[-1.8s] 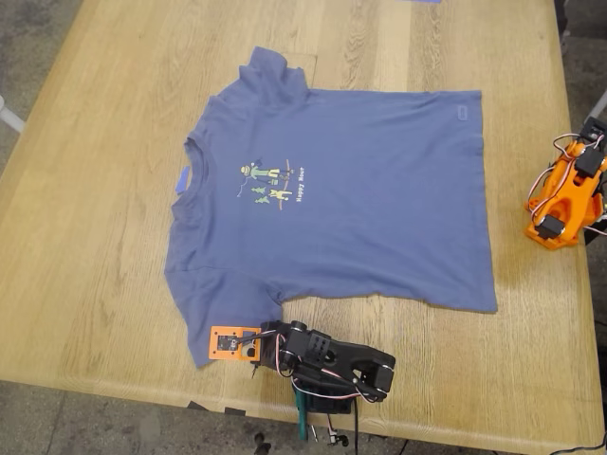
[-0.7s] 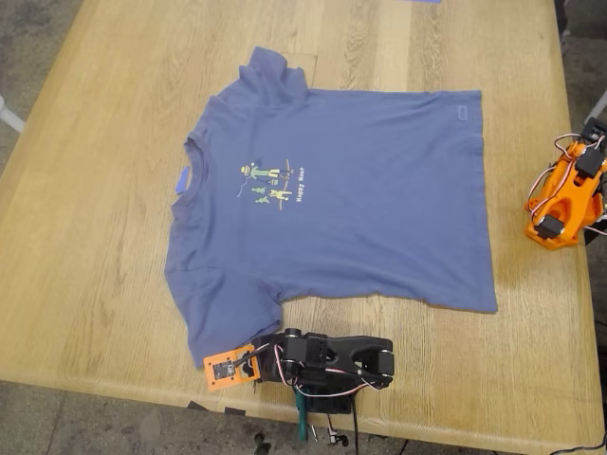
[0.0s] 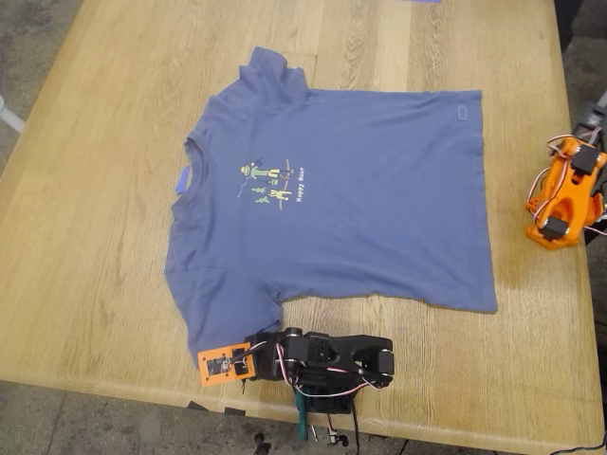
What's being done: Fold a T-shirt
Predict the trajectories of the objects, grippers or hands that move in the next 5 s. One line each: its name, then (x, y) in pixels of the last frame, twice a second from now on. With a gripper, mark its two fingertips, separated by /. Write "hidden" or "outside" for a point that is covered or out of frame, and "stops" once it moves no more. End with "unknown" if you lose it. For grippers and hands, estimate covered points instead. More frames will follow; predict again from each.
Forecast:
left gripper: (242, 369)/(241, 362) (235, 361)/(248, 334) (226, 339)/(253, 298) (213, 265)/(248, 236) (202, 249)/(236, 221) (179, 245)/(213, 214) (175, 241)/(206, 212) (176, 236)/(204, 210) (179, 230)/(201, 210) (189, 218)/(195, 214) (193, 213)/(199, 209)
right gripper: (562, 150)/(565, 147) (540, 128)/(543, 122) (511, 111)/(517, 101) (456, 130)/(467, 111) (402, 159)/(409, 137) (369, 177)/(373, 154) (357, 194)/(360, 171) (348, 210)/(351, 188) (342, 225)/(344, 204) (343, 233)/(344, 212) (337, 234)/(339, 214)

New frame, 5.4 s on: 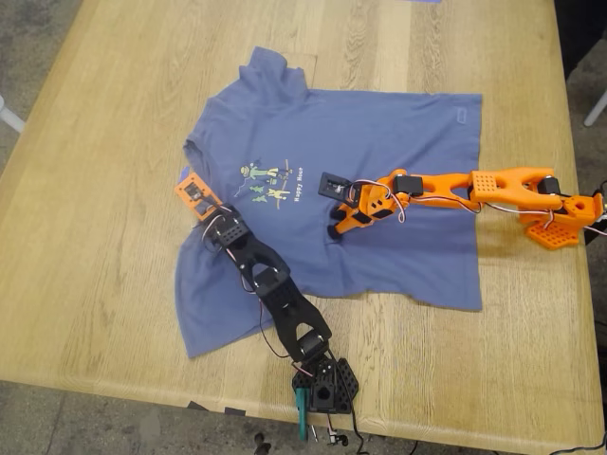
blue T-shirt: (319, 200) (322, 200) (324, 199) (332, 191) (352, 179) (370, 170) (377, 167) stops
left gripper: (196, 209)/(202, 206) (209, 202)/(214, 198) (217, 199)/(222, 195) (254, 192)/(260, 189) (327, 189)/(333, 189) (392, 192)/(399, 194) (419, 200)/(430, 205) (408, 210)/(436, 224) (427, 220)/(454, 241) (427, 218)/(445, 231) (427, 215)/(435, 220)
right gripper: (332, 234)/(334, 215) (331, 230)/(333, 215) (332, 227)/(332, 218) (334, 213)/(333, 206) (347, 182)/(346, 176) (361, 157)/(360, 151) (367, 151)/(365, 145) (370, 150)/(368, 144) (370, 149)/(368, 144) stops

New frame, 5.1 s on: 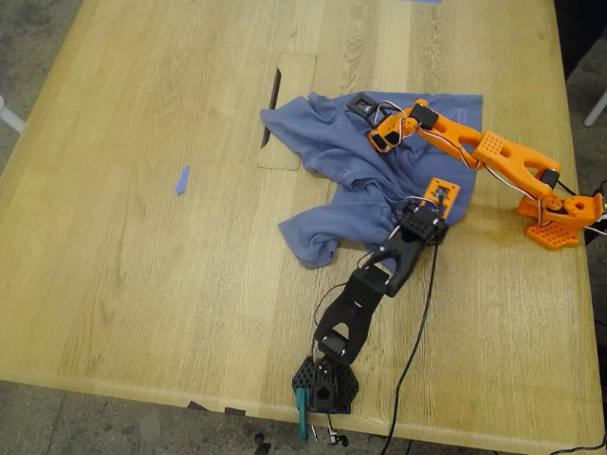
blue T-shirt: (377, 163) (376, 161) (374, 158) (370, 153) (367, 145) (368, 136) (369, 128) (370, 126) (373, 122) (381, 119) (399, 119)
left gripper: (427, 214)/(433, 218) (411, 202)/(418, 205) (396, 189)/(403, 191) (377, 171)/(384, 172) (360, 151)/(367, 152) (349, 134)/(356, 135) (346, 117)/(352, 118) (336, 107)/(343, 108) (333, 105)/(340, 105) (344, 104)/(351, 104) (364, 102)/(370, 103)
right gripper: (373, 145)/(371, 139) (370, 137)/(368, 131) (366, 129)/(364, 123) (370, 112)/(369, 106) (377, 91)/(377, 85) (381, 73)/(381, 66) (387, 52)/(388, 45) (396, 34)/(399, 26) (408, 22)/(411, 13) (426, 17)/(429, 9) (451, 21)/(455, 12)

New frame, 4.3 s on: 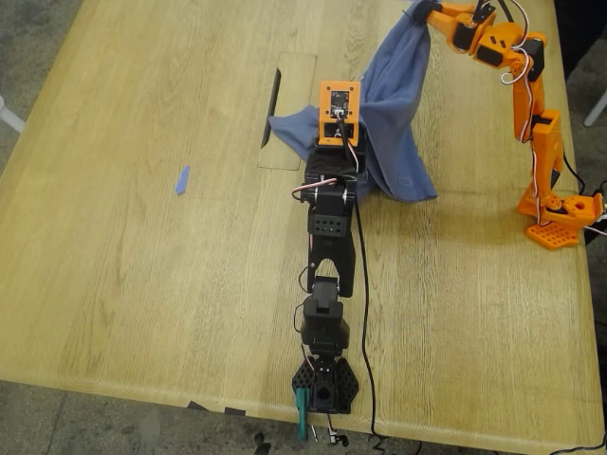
blue T-shirt: (375, 118) (392, 119) (409, 120) (426, 120) (471, 157) (483, 199) (457, 226) (427, 228) (406, 216) (393, 205) (379, 189)
left gripper: (337, 104)/(343, 104) (356, 103)/(363, 104) (375, 101)/(382, 103) (395, 100)/(401, 102) (447, 145)/(453, 150) (473, 182)/(479, 187) (437, 190)/(444, 194) (370, 181)/(377, 183) (322, 172)/(329, 172) (298, 168)/(305, 167) (280, 154)/(287, 153)
right gripper: (415, 16)/(419, 8) (441, 19)/(445, 10) (466, 22)/(470, 13) (491, 26)/(496, 16) (538, 59)/(542, 49) (541, 97)/(544, 87) (489, 132)/(490, 122) (436, 138)/(438, 129) (408, 128)/(410, 119) (390, 118)/(392, 110) (371, 99)/(374, 92)

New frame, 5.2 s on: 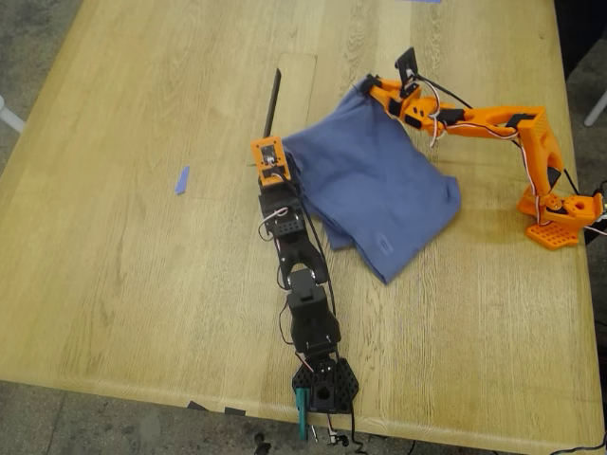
blue T-shirt: (373, 181) (366, 173) (374, 173) (382, 181) (389, 198) (395, 212) (403, 225) (403, 238) (402, 244) stops
left gripper: (273, 146)/(280, 145) (270, 140)/(277, 139) (293, 143)/(300, 142) (314, 166)/(321, 165) (345, 200)/(352, 201) (381, 244)/(388, 246) (400, 279)/(407, 283) (375, 277)/(405, 295) (345, 276)/(403, 299) (338, 271)/(406, 292) (343, 264)/(410, 284)
right gripper: (362, 89)/(366, 82) (359, 78)/(363, 70) (381, 79)/(384, 71) (407, 100)/(409, 93) (434, 135)/(435, 127) (460, 164)/(459, 156) (475, 186)/(474, 178) (477, 198)/(479, 185) (476, 198)/(483, 181) (479, 191)/(486, 172) (480, 190)/(483, 169)

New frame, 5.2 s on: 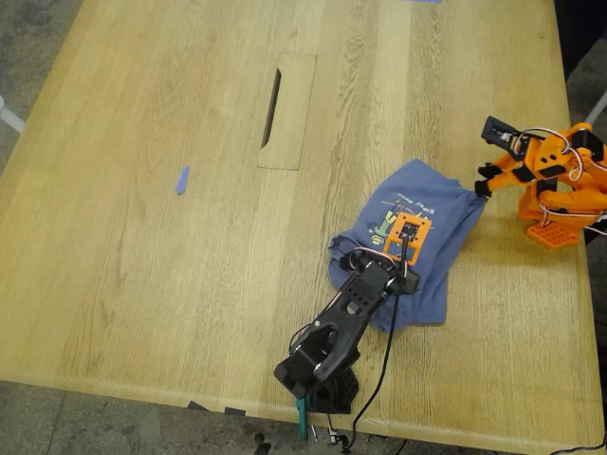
left gripper: (345, 262)/(412, 282) (398, 238)/(407, 241) (383, 226)/(390, 228) (369, 243)/(376, 245) (378, 230)/(385, 232) (374, 228)/(382, 230) (316, 254)/(323, 253) (253, 275)/(258, 270) (232, 335)/(233, 328) (249, 371)/(249, 365) (249, 371)/(249, 365)
right gripper: (479, 191)/(481, 171) (437, 193)/(435, 184) (417, 207)/(414, 199) (435, 192)/(433, 184) (429, 183)/(429, 174) (427, 193)/(426, 184) (463, 177)/(463, 168) (511, 144)/(513, 137) (560, 149)/(562, 145) (572, 157)/(575, 155) (572, 157)/(575, 155)

